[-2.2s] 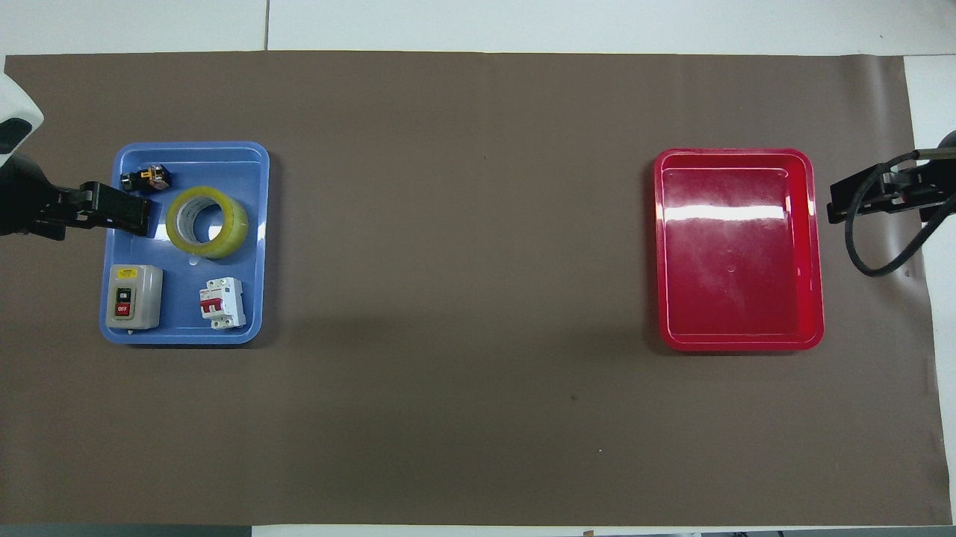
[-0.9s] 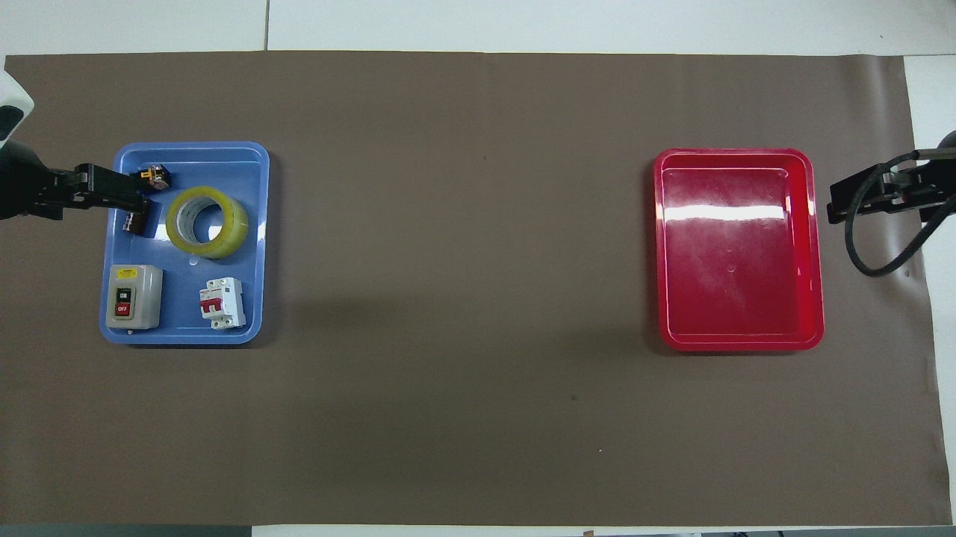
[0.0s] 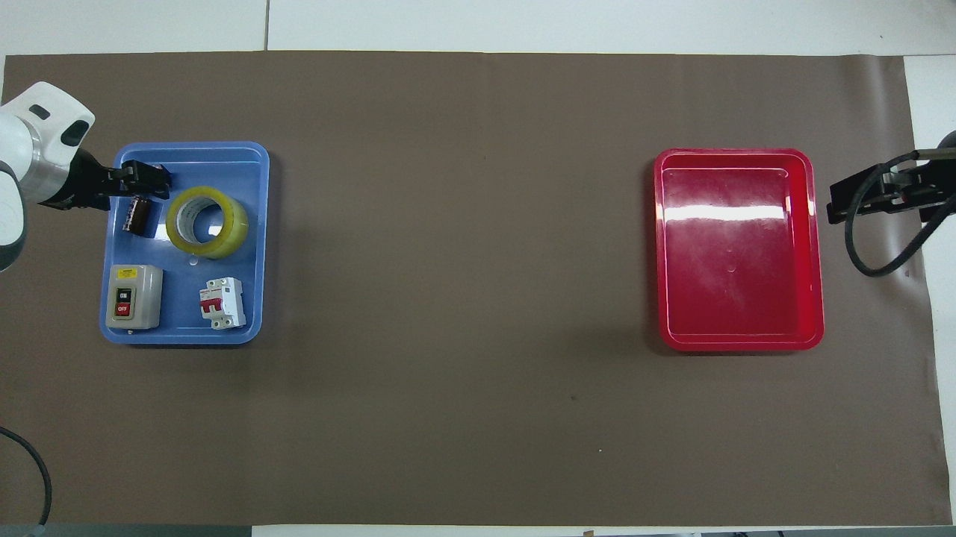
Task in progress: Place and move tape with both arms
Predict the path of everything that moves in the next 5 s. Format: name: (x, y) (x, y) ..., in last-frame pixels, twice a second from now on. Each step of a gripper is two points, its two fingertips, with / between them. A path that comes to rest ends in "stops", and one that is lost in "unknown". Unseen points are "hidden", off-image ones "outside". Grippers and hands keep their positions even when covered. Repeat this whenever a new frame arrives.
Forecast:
yellow tape roll: (206, 222) (206, 222) (205, 222) (238, 214) (384, 194) (440, 229) (442, 236) stops
robot's left gripper: (158, 189)/(102, 200) (173, 208)/(136, 217) (180, 222)/(157, 227) (172, 207)/(160, 210) (361, 201)/(348, 206) (421, 238)/(410, 243) (373, 175)/(323, 200) (148, 230)/(64, 243) (164, 263)/(84, 273) (142, 261)/(59, 269) (144, 264)/(60, 271)
robot's right gripper: (924, 211)/(836, 213) (924, 211)/(836, 213) (924, 211)/(836, 213) (924, 211)/(836, 213) (924, 211)/(836, 213) (924, 214)/(837, 215) (914, 204)/(829, 213) (695, 192)/(626, 203) (530, 222)/(472, 223) (497, 227)/(446, 233) (488, 231)/(459, 240)

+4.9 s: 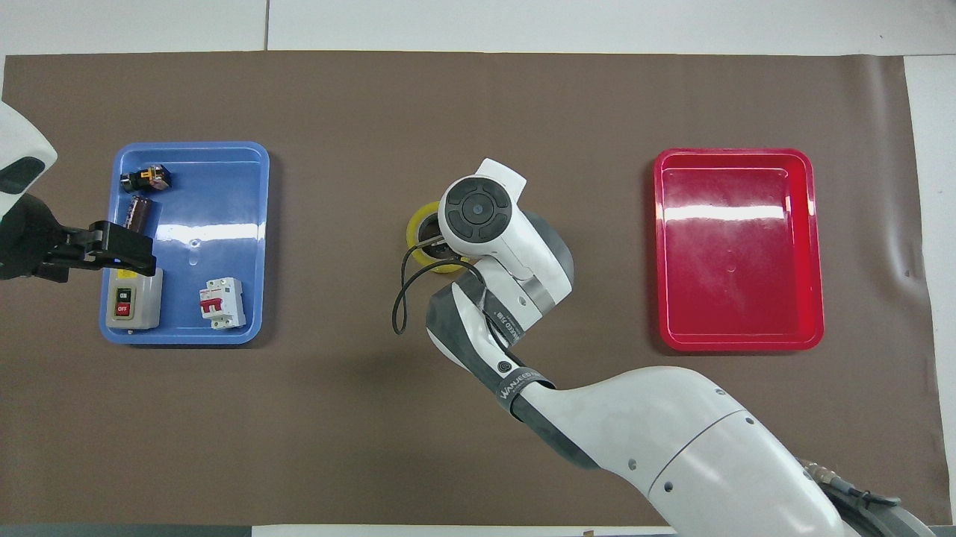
yellow tape roll: (442, 237) (475, 225) (643, 190) (732, 225) (741, 248) (735, 254) stops
robot's right gripper: (493, 230)/(455, 241) (507, 221)/(495, 223) (684, 187)/(670, 190) (765, 216)/(754, 221) (768, 236)/(757, 240) (759, 243)/(749, 247) (781, 233)/(741, 251) (849, 225)/(785, 238) (945, 218)/(856, 215) (948, 237)/(859, 231) (917, 240)/(829, 235)

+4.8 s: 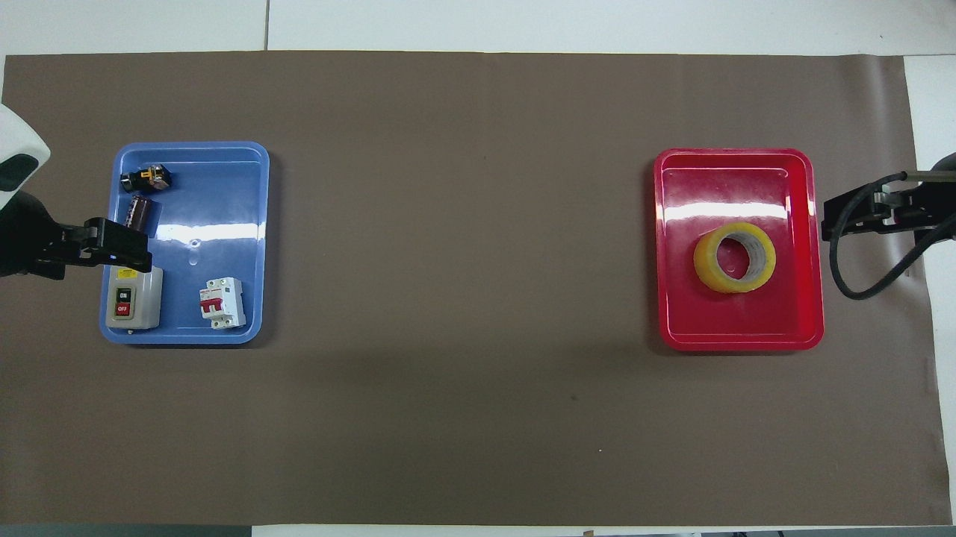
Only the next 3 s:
robot's right gripper: (919, 235)/(831, 230) (918, 241)/(831, 236) (922, 240)/(835, 235) (931, 238)/(842, 233) (941, 236)/(851, 233) stops

